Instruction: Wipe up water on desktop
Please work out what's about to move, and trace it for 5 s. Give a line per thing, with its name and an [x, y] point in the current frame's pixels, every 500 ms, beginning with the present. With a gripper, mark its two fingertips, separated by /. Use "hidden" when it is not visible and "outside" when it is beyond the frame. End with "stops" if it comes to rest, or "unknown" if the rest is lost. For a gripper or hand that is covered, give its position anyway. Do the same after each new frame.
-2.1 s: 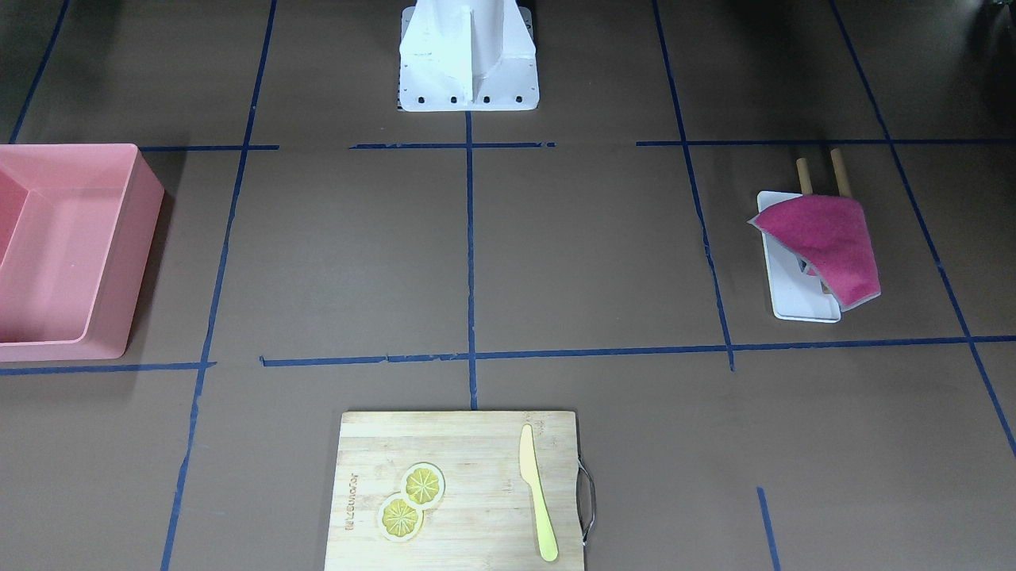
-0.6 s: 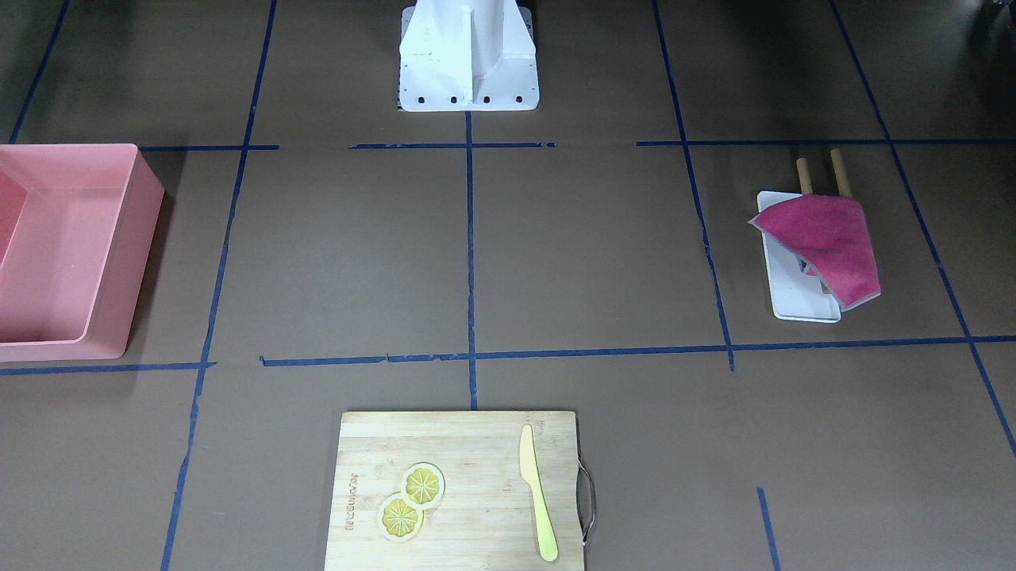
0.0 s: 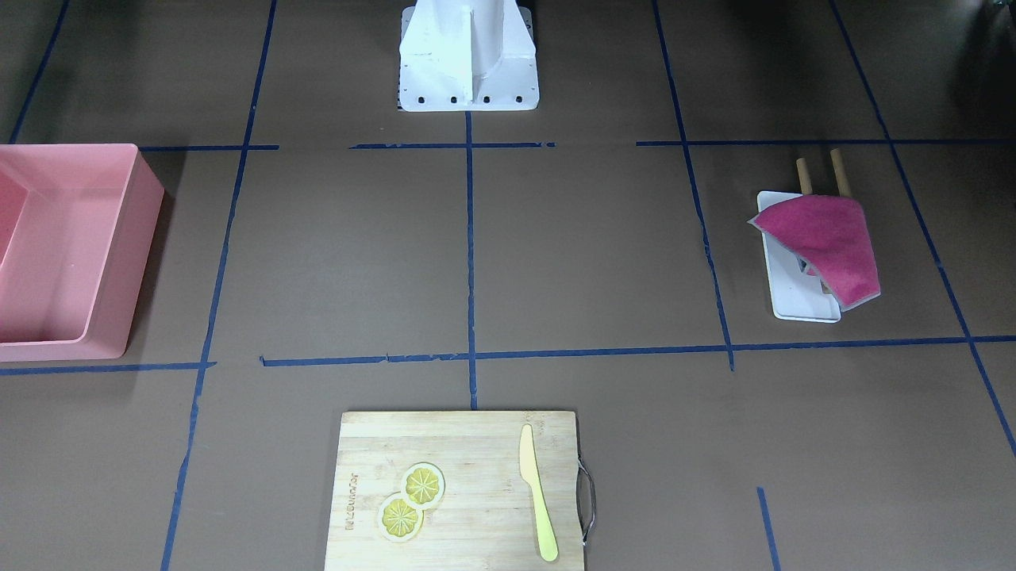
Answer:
pink cloth: [827, 244] [827, 244] [827, 244] [827, 244] [827, 244] [827, 244] [827, 244] [829, 245] [834, 244] [843, 239] [851, 235]
robot's left gripper: outside [989, 238]/[936, 230] [918, 238]/[870, 226] [890, 239]/[848, 227] [882, 241]/[849, 232] [871, 241]/[854, 236] [869, 241]/[854, 236] [871, 242]/[855, 238] [863, 240]/[861, 239] [858, 235]/[857, 234] [871, 226]/[870, 225]

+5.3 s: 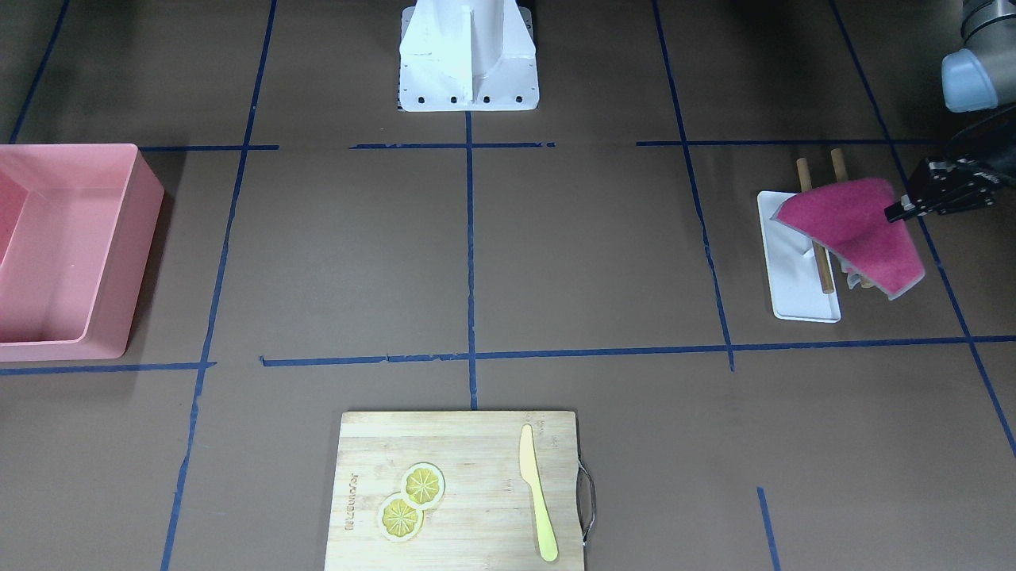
pink cloth: [857, 232] [886, 216] [830, 220] [755, 228] [645, 242] [565, 245] [513, 236] [483, 226] [472, 217] [465, 209] [463, 204]
robot's left gripper: [888, 219]/[886, 218] [912, 197]/[911, 197] [878, 183]/[876, 183] [776, 208]/[775, 208] [646, 226]/[645, 226] [573, 225]/[571, 225] [515, 210]/[514, 210] [481, 205]/[480, 205] [473, 194]/[471, 194] [463, 180]/[461, 180] [460, 174]/[458, 174]
robot's right gripper: outside outside outside outside [182, 199]/[109, 239] [377, 174]/[313, 219] [454, 150]/[397, 189] [468, 141]/[414, 180] [471, 139]/[418, 178] [470, 139]/[418, 179] [468, 146]/[427, 176]

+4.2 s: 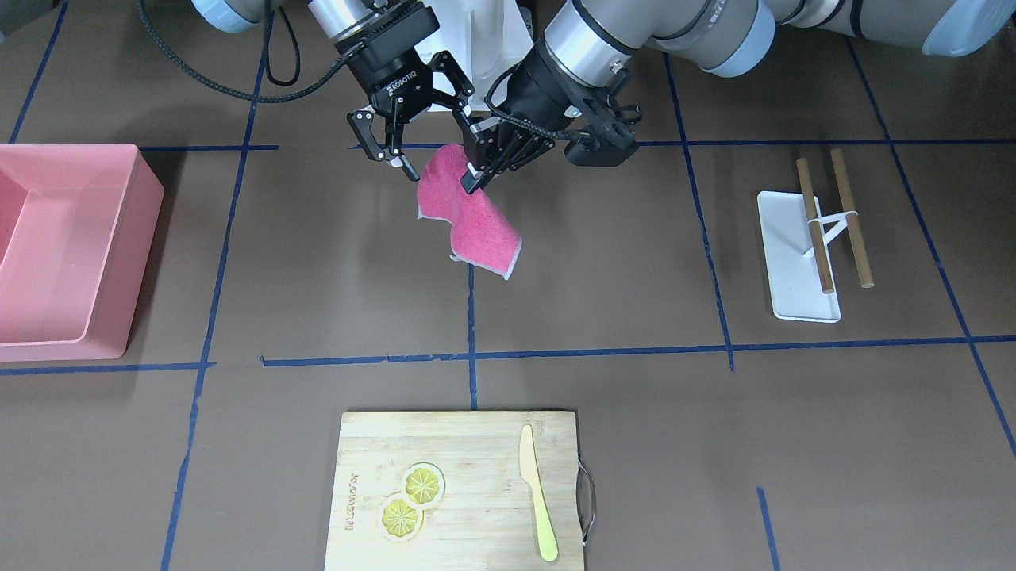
pink cloth: [467, 213] [464, 207] [462, 202] [471, 204] [460, 198] [447, 189] [427, 178] [373, 162] [358, 188] [344, 215] [326, 244]
robot's left gripper: [470, 189]/[468, 189] [460, 175]/[459, 175] [460, 175]/[459, 175] [461, 175]/[460, 175] [465, 175]/[458, 175] [491, 170]/[441, 168] [502, 169]/[448, 166] [565, 169]/[504, 166] [684, 182]/[625, 180] [779, 161]/[718, 165] [825, 162]/[764, 169]
robot's right gripper: [470, 139]/[418, 178] [470, 140]/[419, 178] [461, 155]/[440, 171] [453, 162]/[451, 163] [453, 159]/[452, 160] [454, 156]/[452, 157] [431, 141]/[429, 142] [379, 129]/[377, 130] [354, 138]/[352, 138] [330, 178]/[329, 178] [317, 236]/[315, 236]

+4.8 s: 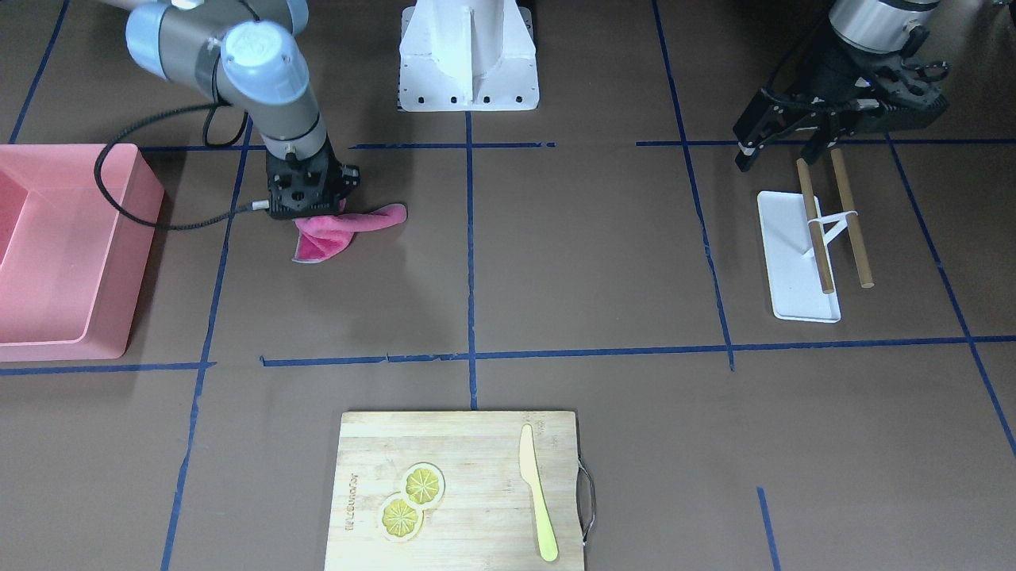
pink cloth: [336, 230] [313, 263] [289, 295] [290, 299] [313, 276] [323, 263] [334, 251] [333, 251] [300, 292] [228, 283] [147, 264]
robot's left gripper: [803, 161]/[742, 167] [874, 164]/[810, 171] [954, 162]/[885, 168] outside/[958, 186] outside/[1001, 209] outside/[1006, 214] outside/[1004, 217] outside/[997, 217] outside/[992, 215] outside/[990, 213] outside
robot's right gripper: [330, 208]/[328, 208] [285, 268]/[283, 268] [247, 308]/[246, 308] [280, 287]/[279, 287] [360, 207]/[358, 207] [405, 137]/[404, 137] [392, 159]/[390, 159] [353, 216]/[352, 215] [311, 260]/[309, 260] [252, 274]/[250, 274] [107, 222]/[104, 221]

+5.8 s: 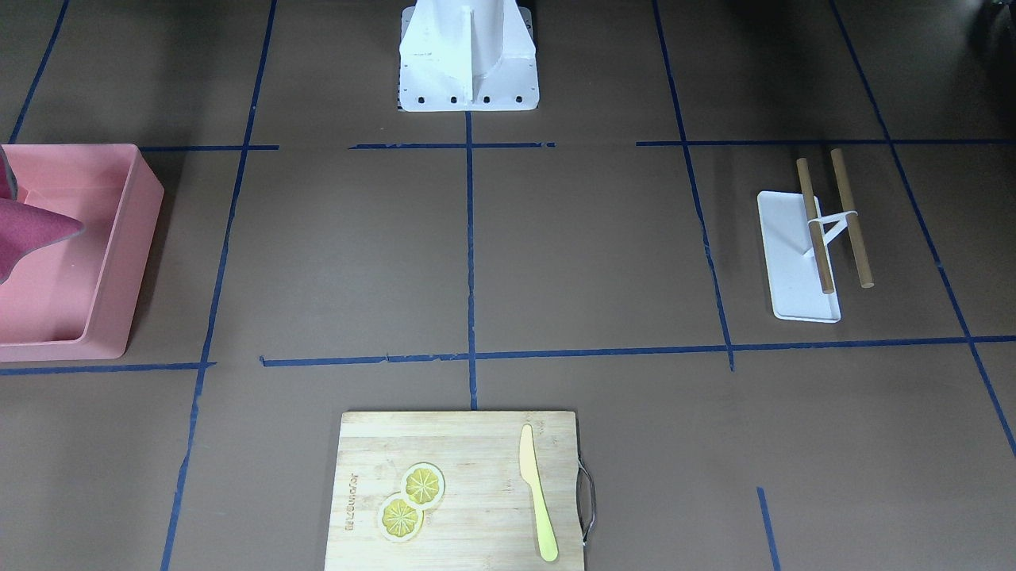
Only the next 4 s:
pink cloth: [19, 232] [33, 249] [47, 265] [61, 282] stops

